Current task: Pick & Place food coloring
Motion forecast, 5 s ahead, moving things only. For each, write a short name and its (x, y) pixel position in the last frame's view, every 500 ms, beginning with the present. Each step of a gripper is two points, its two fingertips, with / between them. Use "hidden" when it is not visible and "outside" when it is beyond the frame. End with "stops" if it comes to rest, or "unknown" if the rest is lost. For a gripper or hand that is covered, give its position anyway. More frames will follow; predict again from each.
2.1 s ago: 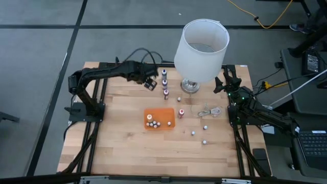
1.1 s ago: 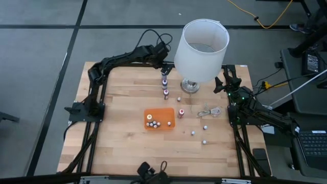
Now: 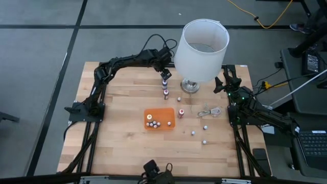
blue food coloring bottle: (164, 75) hidden hidden (162, 73) (159, 71) (154, 92) (155, 106) (152, 113) hidden hidden (147, 111)
robot's left gripper: (163, 68)/(167, 74) (163, 69)/(167, 74) (163, 71)/(166, 74) (160, 69)/(162, 71) (157, 65)/(159, 67) (152, 87)/(153, 91) (153, 105)/(154, 108) (153, 108)/(154, 111) (151, 106)/(153, 110) (148, 107)/(149, 111) (147, 106)/(150, 112)

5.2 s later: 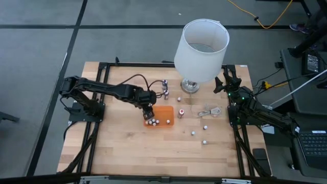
robot's left gripper: (149, 104)/(152, 109) (146, 83)/(152, 87) (146, 79)/(153, 81) (158, 76)/(164, 80) (163, 78)/(168, 82) (163, 79)/(169, 83) (163, 79)/(169, 83) (163, 79)/(168, 83) stops

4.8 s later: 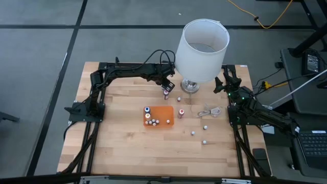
purple food coloring bottle: (165, 85) hidden hidden (157, 89) hidden hidden hidden hidden hidden (153, 111) (153, 111)
robot's left gripper: (163, 82)/(166, 84) (162, 80)/(165, 82) (159, 79)/(162, 81) (153, 88)/(156, 90) (155, 104)/(157, 107) (154, 109)/(155, 112) (155, 107)/(157, 111) (154, 107)/(156, 112) (152, 103)/(155, 109) (156, 95)/(161, 101) (159, 88)/(164, 94)

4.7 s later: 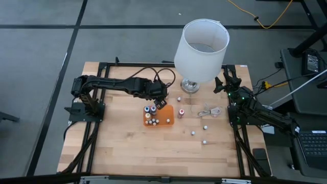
robot's left gripper: (156, 91)/(161, 97) (161, 87)/(167, 92) (163, 87)/(168, 92) (163, 89)/(168, 94) (164, 90)/(169, 95) (165, 91)/(168, 95) (163, 91)/(165, 94) (162, 90)/(164, 94) (163, 105)/(165, 109) (163, 110)/(165, 114) (157, 111)/(159, 115)

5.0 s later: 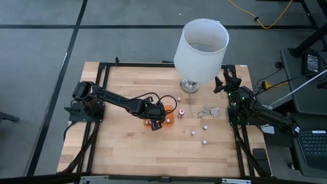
robot's left gripper: (157, 111)/(159, 115) (155, 113)/(157, 117) (156, 111)/(158, 117) (158, 106)/(161, 115) (144, 84)/(151, 93) (130, 83)/(137, 91) (121, 79)/(129, 85) stops

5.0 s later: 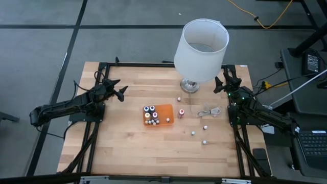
robot's right gripper: (215, 76)/(223, 74) (215, 76)/(223, 74) (213, 77)/(220, 75) (208, 83)/(213, 80) (205, 87)/(210, 85) (207, 90)/(213, 90) (204, 97)/(212, 97) (192, 104)/(201, 106) (178, 103)/(188, 103) (177, 101)/(187, 103) (175, 96)/(185, 99)

